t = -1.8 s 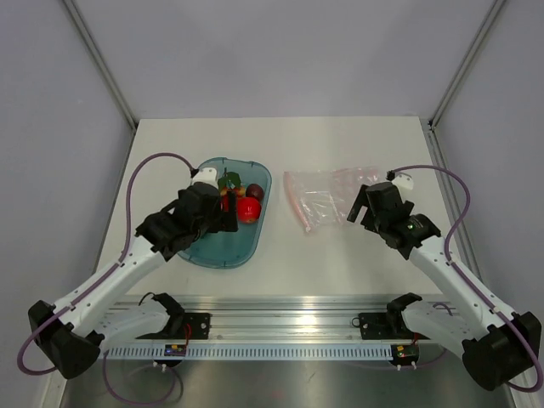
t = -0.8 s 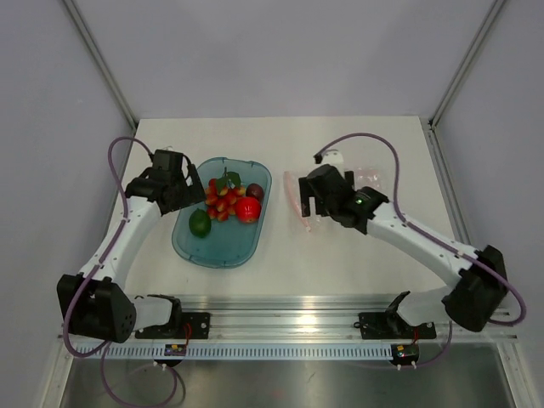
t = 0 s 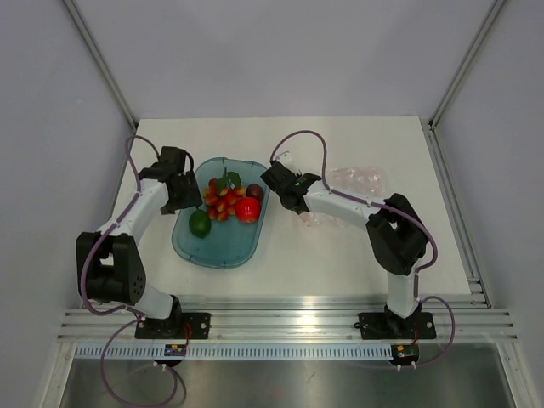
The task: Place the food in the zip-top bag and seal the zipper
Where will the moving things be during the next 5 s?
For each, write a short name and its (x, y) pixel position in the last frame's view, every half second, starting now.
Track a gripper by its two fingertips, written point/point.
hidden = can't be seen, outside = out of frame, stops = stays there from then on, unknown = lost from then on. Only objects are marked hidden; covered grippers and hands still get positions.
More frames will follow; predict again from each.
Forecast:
clear zip-top bag with pink zipper: (334, 198) (336, 199) (333, 203) (328, 207) (326, 209) (326, 210) (326, 211) (326, 211) (317, 213) (306, 211) (303, 209)
red apple: (247, 209) (241, 203) (239, 201) (239, 201) (239, 201) (239, 201) (238, 203) (231, 196) (244, 192) (258, 188) (263, 192)
dark purple plum: (254, 192) (245, 185) (241, 183) (241, 183) (241, 183) (241, 183) (241, 183) (241, 183) hidden hidden hidden
red lychee bunch with leaves: (224, 196) (215, 193) stops
robot's left gripper: (175, 212)/(195, 206) (176, 212)/(183, 210) (158, 200)/(183, 190) (198, 196)/(222, 189) (215, 212)/(238, 195) (228, 213)/(247, 194) (229, 213)/(247, 194) (222, 204)/(240, 188) (232, 194)/(254, 185) (253, 193)/(272, 185) (257, 197)/(275, 188)
robot's right gripper: (305, 198)/(305, 198) (312, 197)/(312, 197) (309, 203)/(309, 203) (301, 198)/(301, 198) (302, 197)/(302, 197) (304, 200)/(304, 200) (304, 202)/(304, 202) (303, 204)/(303, 204) (294, 204)/(294, 204) (276, 198)/(276, 198) (272, 193)/(272, 193)

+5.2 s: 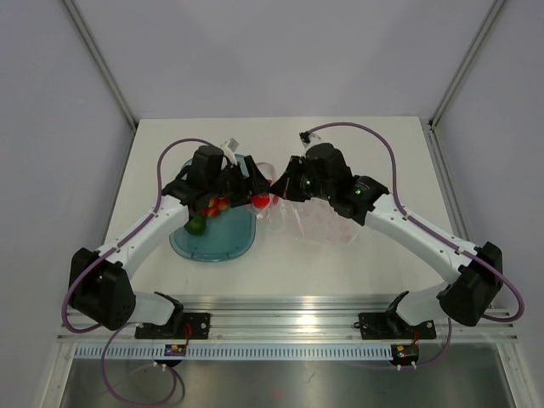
clear zip-top bag with pink zipper: (303, 208) (299, 207) (296, 208) (298, 209) (294, 197) (288, 174) (299, 199) (301, 194) stops
red apple: (264, 195) (281, 203) (317, 206) (319, 207) (308, 201) (285, 191) (302, 198) (305, 197) stops
robot's left gripper: (258, 199)/(276, 190) (255, 206)/(276, 197) (250, 201)/(270, 197) (229, 204)/(250, 194) (251, 212)/(254, 210) (273, 141)/(273, 141) (282, 192)/(282, 192) (286, 185)/(286, 185) (272, 192)/(290, 190) (227, 169)/(245, 165) (231, 184)/(246, 180)
robot's right gripper: (271, 190)/(271, 190) (271, 192)/(271, 192) (271, 194)/(271, 194) (272, 197)/(272, 197) (274, 196)/(274, 196) (314, 153)/(314, 153) (320, 195)/(320, 195) (304, 172)/(322, 174) (312, 179)/(312, 179) stops

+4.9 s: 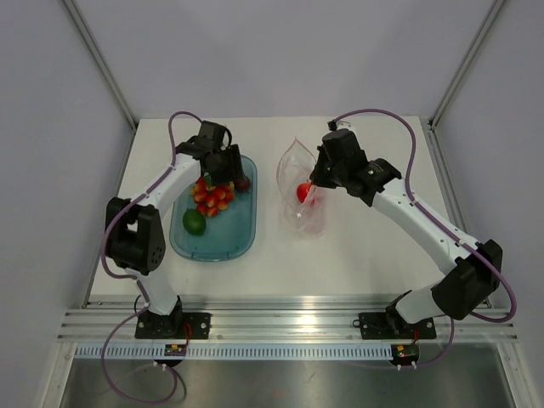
dark purple plum: (241, 183) (241, 183) (241, 183) (239, 185) (237, 174) (236, 157) (265, 174) (284, 190) (305, 206) stops
robot's left gripper: (230, 184)/(245, 179) (232, 180)/(250, 171) (230, 181)/(246, 170) (230, 189)/(245, 179) (229, 180)/(242, 171) (228, 156)/(244, 149) (263, 175)/(278, 171) (272, 186)/(293, 179) (255, 178)/(278, 173) (189, 221)/(213, 211) (184, 233)/(207, 221)
robot's right gripper: (312, 177)/(312, 177) (311, 177)/(311, 177) (310, 178)/(310, 178) (308, 179)/(308, 179) (306, 180)/(306, 180) (302, 183)/(302, 183) (294, 181)/(294, 181) stops

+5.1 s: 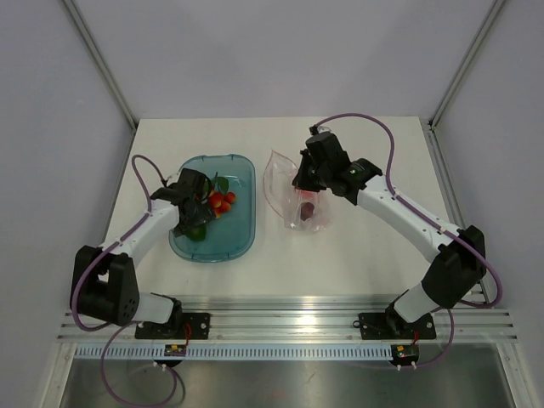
green avocado: (195, 229) (196, 226) (198, 218) (213, 194) (261, 183) (277, 184) (281, 186) (293, 202) stops
robot's left gripper: (185, 231)/(206, 220) (187, 232)/(206, 221) (186, 227)/(204, 217) (205, 191)/(225, 183) (258, 183)/(275, 179) (267, 188)/(288, 183) (266, 185)/(289, 181) (239, 173)/(261, 167) (207, 178)/(230, 171) (203, 171)/(225, 166) (212, 176)/(225, 174)

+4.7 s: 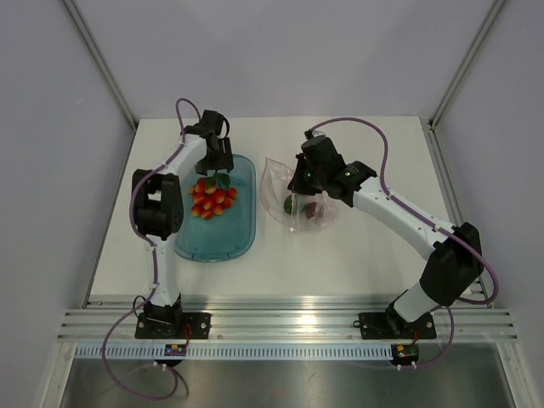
clear zip-top bag with pink zipper: (298, 196) (298, 196) (298, 196) (296, 194) (293, 194) (291, 195) (287, 197) (285, 200) (287, 201) (292, 202) (296, 205)
red apple: (314, 189) (314, 189) (314, 189) (312, 187) (308, 186) (306, 186) (304, 189) (303, 193) (305, 193) (309, 195) (312, 196)
dark purple plum: (313, 211) (313, 210) (313, 210) (311, 211) (308, 212) (306, 215) (303, 218) (304, 222) (309, 223) (315, 223) (320, 223)
red lychee bunch with leaves: (213, 196) (213, 199) (206, 192) (213, 165) (243, 161) (256, 175) (260, 186) (270, 198) (281, 208) (287, 211) (292, 213)
robot's left gripper: (208, 174)/(227, 171) (217, 178)/(219, 178) (202, 167)/(202, 167) (204, 140)/(205, 140) (231, 132)/(231, 132) (256, 152)/(256, 152) (259, 160)/(259, 160) (268, 175)/(275, 173) (244, 158)/(268, 161) (231, 208)/(253, 209) (241, 206)/(262, 206)
robot's right gripper: (290, 187)/(290, 187) (290, 186)/(290, 186) (290, 186)/(290, 186) (289, 185)/(289, 185) (281, 182)/(281, 182) (279, 182)/(279, 182) (276, 180)/(276, 180) (276, 179)/(276, 179) (284, 181)/(284, 181) (292, 189)/(292, 189) (297, 189)/(297, 189)

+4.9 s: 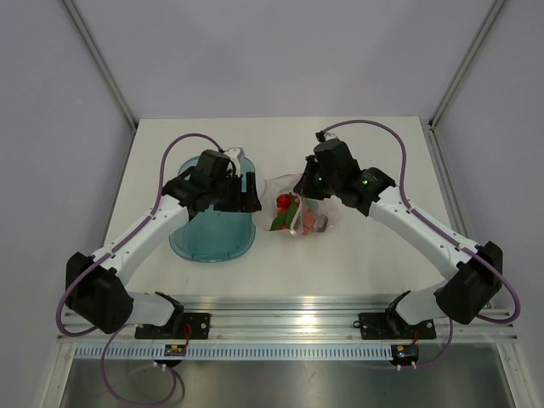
clear zip-top bag with pink zipper: (296, 205) (299, 205) (300, 196) (300, 190) (300, 187) (300, 181) (300, 181) (303, 188) (303, 191) (308, 172) (306, 174)
red apple: (312, 196) (313, 196) (312, 188) (311, 183) (312, 182) hidden hidden hidden hidden hidden hidden
red lychee bunch with leaves: (292, 213) (294, 213) (295, 203) (296, 196) (295, 195) (300, 190) (306, 188) (309, 194) (310, 197) (310, 180) (304, 183)
robot's left gripper: (239, 206)/(261, 207) (256, 206)/(261, 206) (277, 176)/(277, 176) (278, 178)/(278, 178) (278, 178)/(278, 178) (275, 177)/(275, 177) (250, 176)/(271, 173) (247, 149)/(266, 162) (262, 159)/(275, 166) (271, 151)/(271, 151) (271, 155)/(271, 155)
robot's right gripper: (296, 189)/(296, 189) (300, 190)/(300, 190) (302, 192)/(325, 189) (305, 229)/(320, 223) (301, 226)/(312, 221) (306, 213)/(306, 213) (320, 196)/(320, 196) (326, 207)/(326, 207) (327, 208)/(327, 208) (333, 173)/(333, 173) (334, 184)/(338, 182)

